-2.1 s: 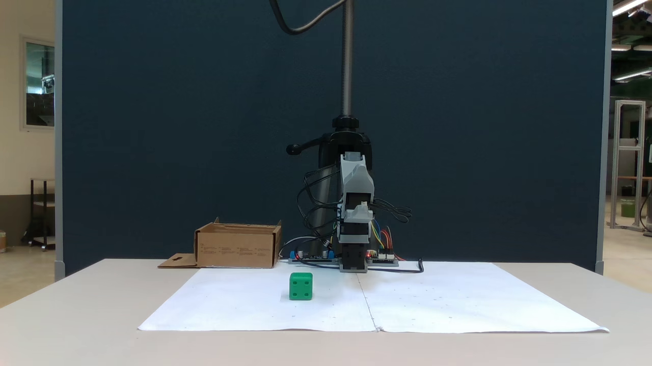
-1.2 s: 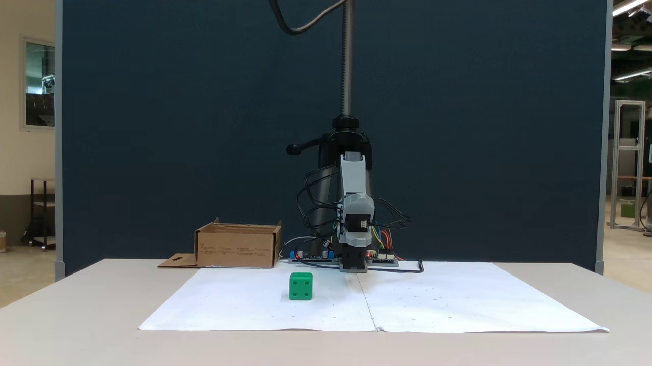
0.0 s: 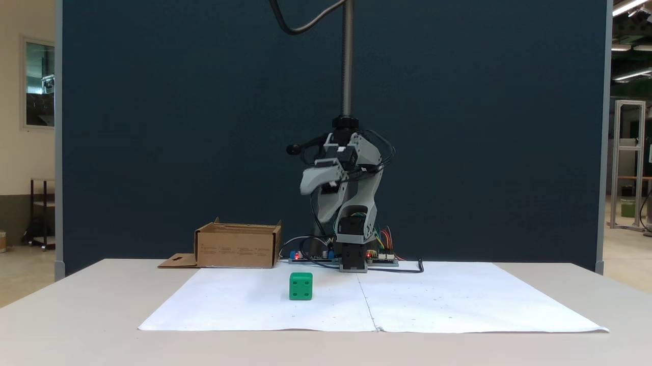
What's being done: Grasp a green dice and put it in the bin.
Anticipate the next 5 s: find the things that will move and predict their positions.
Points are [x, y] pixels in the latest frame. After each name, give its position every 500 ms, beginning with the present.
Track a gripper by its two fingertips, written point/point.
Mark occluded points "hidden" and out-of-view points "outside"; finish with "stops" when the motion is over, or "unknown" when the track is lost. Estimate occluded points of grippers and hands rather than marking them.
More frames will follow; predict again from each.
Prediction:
gripper: [301, 141]/[305, 174] [266, 190]/[289, 209] [230, 207]/[259, 226] [216, 214]/[248, 234] [239, 217]/[273, 237] [268, 225]/[296, 242] [266, 233]/[293, 249] [267, 255]/[294, 266] [265, 266]/[297, 275] [248, 272]/[282, 283] [236, 277]/[269, 288]

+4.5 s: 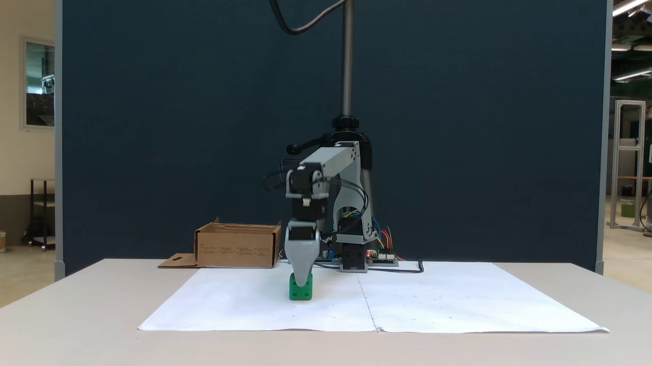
green dice: [301, 286] [301, 286] [301, 286] [301, 286] [300, 286] [296, 286] [280, 268] [256, 238] [232, 207] [236, 218] hidden
gripper: [248, 272]/[282, 283] [236, 277]/[269, 288] [239, 281]/[271, 292] [242, 286]/[272, 295] [246, 288]/[276, 297] [258, 297]/[275, 302] [232, 207]/[246, 220] [190, 160]/[198, 174] [195, 175]/[200, 185] [200, 190]/[204, 200] [193, 178]/[201, 195]

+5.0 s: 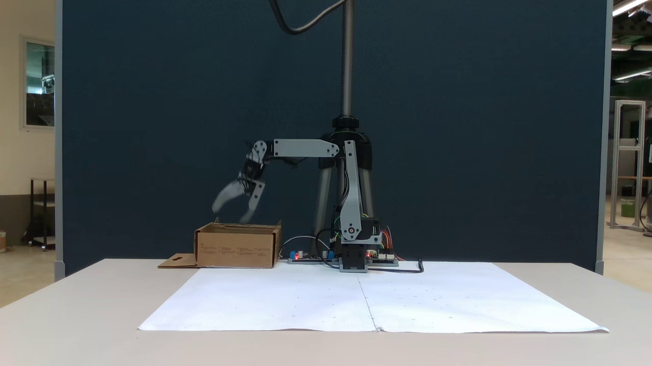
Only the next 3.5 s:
gripper: [193, 178]/[201, 195] [183, 115]/[191, 140] [259, 118]/[270, 153] [347, 143]/[351, 179] [358, 173]/[361, 207] [361, 181]/[365, 214] [360, 158]/[364, 188] [358, 142]/[363, 168]

